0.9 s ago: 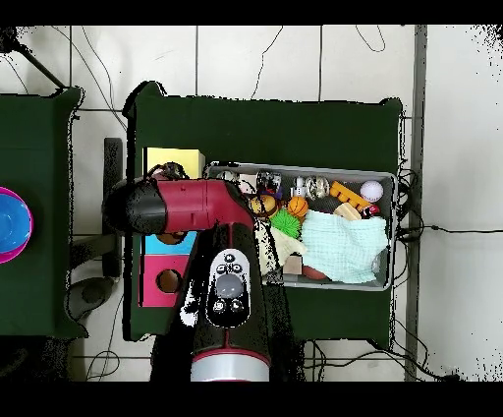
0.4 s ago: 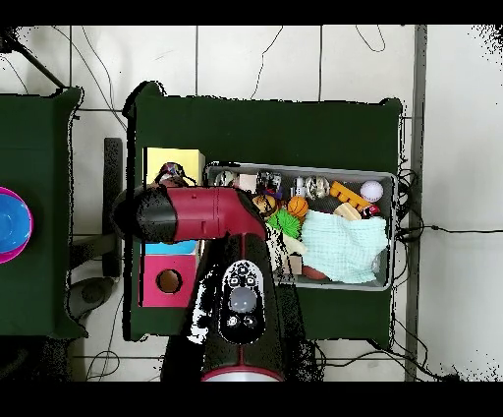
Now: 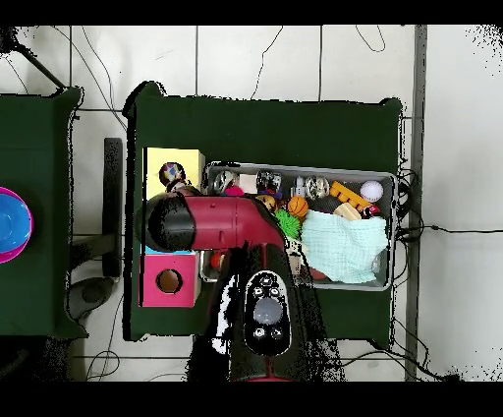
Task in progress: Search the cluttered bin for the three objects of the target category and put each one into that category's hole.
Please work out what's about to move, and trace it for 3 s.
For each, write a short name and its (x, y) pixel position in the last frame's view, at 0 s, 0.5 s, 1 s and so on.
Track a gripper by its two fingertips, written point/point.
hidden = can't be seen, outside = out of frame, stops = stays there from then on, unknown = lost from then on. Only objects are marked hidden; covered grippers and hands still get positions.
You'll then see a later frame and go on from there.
gripper: (201, 193)/(201, 193) (234, 206)/(234, 206) (243, 219)/(243, 219) (227, 218)/(227, 218) (215, 216)/(215, 216) (216, 210)/(216, 210) (247, 212)/(247, 212)

